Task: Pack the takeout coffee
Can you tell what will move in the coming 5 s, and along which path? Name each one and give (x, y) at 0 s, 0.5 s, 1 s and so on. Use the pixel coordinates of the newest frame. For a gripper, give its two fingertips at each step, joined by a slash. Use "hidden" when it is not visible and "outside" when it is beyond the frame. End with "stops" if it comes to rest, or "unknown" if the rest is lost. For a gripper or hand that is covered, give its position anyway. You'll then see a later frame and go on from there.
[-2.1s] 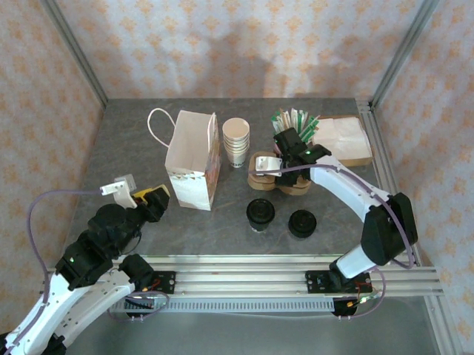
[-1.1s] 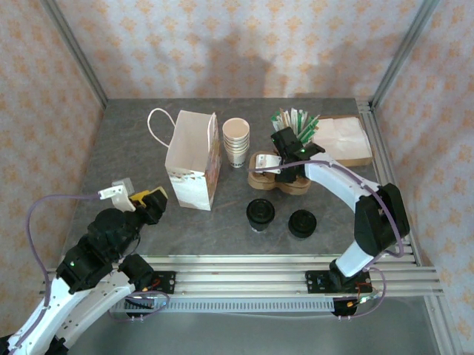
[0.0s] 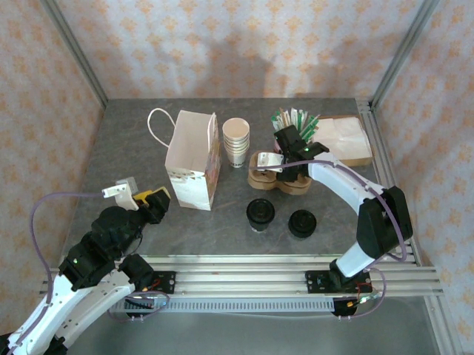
patterned paper bag: (193, 160) (193, 160) (193, 160) (193, 160) (193, 160) (193, 160) (193, 160) (193, 160) (189, 160) (186, 159) (176, 162)
brown pulp cup carrier: (280, 172) (280, 171) (279, 170) (280, 167) (281, 164) (281, 164) (280, 164) (279, 163) (275, 155) (272, 148) (270, 139)
robot's left gripper: (152, 191)/(165, 188) (152, 191)/(165, 188) (152, 191)/(165, 188) (152, 191)/(165, 188) (149, 188)/(163, 185) (144, 178)/(159, 177) (144, 145)/(167, 147) (138, 103)/(166, 100) (153, 120)/(178, 118) (170, 128)/(174, 127) (175, 122)/(175, 122)
robot's right gripper: (282, 174)/(283, 161) (281, 174)/(282, 161) (280, 173)/(281, 160) (280, 172)/(281, 161) (281, 168)/(282, 158) (279, 173)/(280, 164) (278, 174)/(282, 166) (280, 169)/(286, 162) (281, 165)/(288, 160) (277, 155)/(283, 153) (269, 139)/(274, 139)

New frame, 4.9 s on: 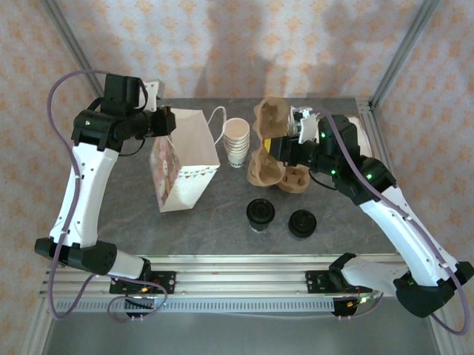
patterned paper bag: (183, 159) (175, 174) (188, 183) (194, 185) (192, 187) (192, 188) (191, 188) (190, 189) (189, 184) (190, 177) (191, 172)
brown pulp cup carrier: (270, 141) (261, 133) (242, 140) (230, 155) (225, 167) (221, 173) (220, 176) (218, 178) (217, 175) (220, 169) (223, 164)
robot's left gripper: (173, 122)/(173, 122) (190, 140)/(191, 140) (200, 145)/(200, 145) (206, 151)/(207, 151) (207, 154)/(208, 154) (209, 155)/(210, 155) (213, 155)/(213, 155) (216, 157)/(216, 157) (219, 158)/(219, 159) stops
robot's right gripper: (269, 142)/(275, 141) (262, 129)/(266, 129) (239, 141)/(243, 142) (226, 157)/(231, 158) (227, 164)/(230, 166) (223, 173)/(226, 175) (222, 178)/(225, 179) (219, 177)/(222, 178) (219, 174)/(222, 175) (222, 167)/(225, 168) (226, 162)/(228, 163)

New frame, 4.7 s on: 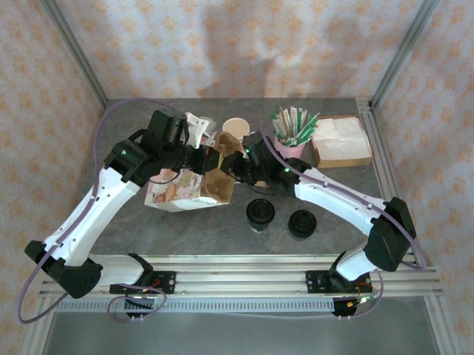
patterned paper bag: (190, 175) (191, 171) (200, 174) (211, 180) (222, 185) (221, 188) (210, 192) stops
brown pulp cup carrier: (221, 167) (225, 162) (227, 158) (230, 155) (233, 152) (223, 148) (210, 149) (202, 165) (200, 168) stops
robot's left gripper: (220, 159)/(221, 159) (222, 160)/(222, 160) (219, 158)/(220, 158) (225, 141)/(225, 141) (219, 154)/(219, 154) (200, 153)/(200, 153) (184, 162)/(196, 159) (172, 167)/(185, 163) (162, 162)/(175, 159) (154, 135)/(174, 137) (188, 116)/(203, 128)
robot's right gripper: (222, 166)/(225, 168) (226, 161)/(228, 163) (227, 157)/(229, 159) (239, 150)/(241, 152) (238, 149)/(241, 150) (221, 144)/(224, 144) (211, 150)/(214, 150) (208, 150)/(211, 150) (208, 150)/(213, 151) (204, 157)/(211, 155) (219, 149)/(229, 146)

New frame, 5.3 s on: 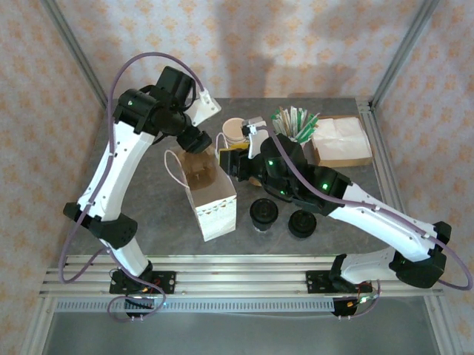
patterned paper bag: (207, 189) (207, 189) (207, 189) (207, 189) (209, 188) (214, 186) (217, 186) stops
brown pulp cup carrier: (199, 169) (199, 169) (200, 171) (201, 172) (204, 170) (208, 167) stops
robot's left gripper: (192, 124)/(205, 142) (192, 135)/(200, 148) (196, 144)/(199, 149) (196, 144)/(196, 145) (193, 137)/(193, 137) (198, 137)/(198, 137) stops
robot's right gripper: (221, 152)/(231, 148) (219, 157)/(229, 153) (218, 158)/(229, 154) (217, 159)/(228, 155) (207, 162)/(215, 158) (198, 169)/(207, 162) (204, 163)/(212, 157) (205, 170)/(211, 165) (207, 170)/(214, 165) (207, 168)/(218, 161) (207, 169)/(218, 162)

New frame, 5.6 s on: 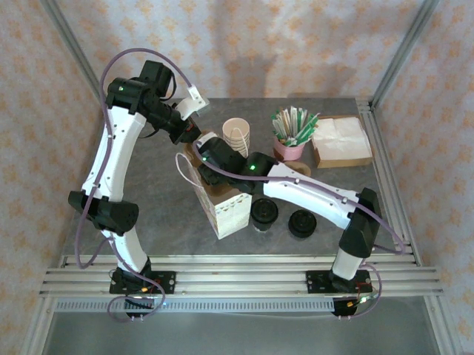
brown pulp cup carrier: (211, 167) (210, 167) (213, 167) (215, 171) (216, 176) (216, 179) (219, 181) (220, 182) (221, 184) (221, 188) (221, 193)
robot's left gripper: (201, 137)/(201, 137) (201, 136)/(201, 137) (198, 130)/(205, 140) (189, 113)/(207, 132) (172, 100)/(199, 111) (167, 105)/(196, 112) (167, 112)/(194, 119) (168, 125)/(194, 131) (168, 138)/(192, 143) (168, 142)/(191, 144) (161, 142)/(184, 143)
robot's right gripper: (205, 168)/(218, 161) (207, 166)/(216, 161) (210, 166)/(219, 161) (216, 171)/(225, 167) (215, 174)/(223, 169) (213, 178)/(222, 173) (218, 180)/(226, 176) (218, 180)/(227, 175) (219, 181)/(228, 176) (221, 188)/(229, 183) (220, 195)/(228, 189)

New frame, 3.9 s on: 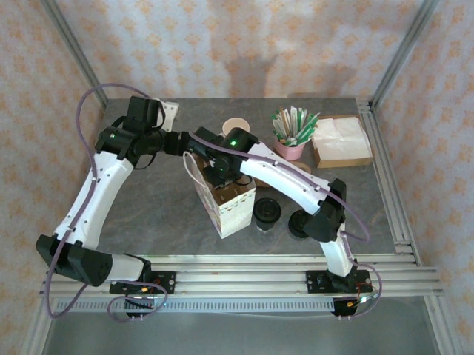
brown pulp cup carrier: (221, 183) (221, 188) (221, 192) (221, 196) stops
robot's left gripper: (169, 137)/(192, 141) (168, 142)/(191, 145) (163, 142)/(186, 143) (158, 141)/(182, 141) (159, 143)/(182, 143) (159, 143)/(182, 143) (165, 138)/(188, 139) (169, 142)/(192, 143) (170, 145)/(189, 146) (169, 145)/(187, 145) (162, 146)/(180, 147)
robot's right gripper: (219, 181)/(228, 177) (221, 186)/(229, 182) (220, 193)/(228, 188) (221, 199)/(229, 193) (220, 202)/(231, 195) (216, 202)/(230, 194) (209, 193)/(231, 184) (203, 177)/(225, 170) (207, 167)/(226, 162) (214, 163)/(226, 159) (217, 157)/(229, 154)

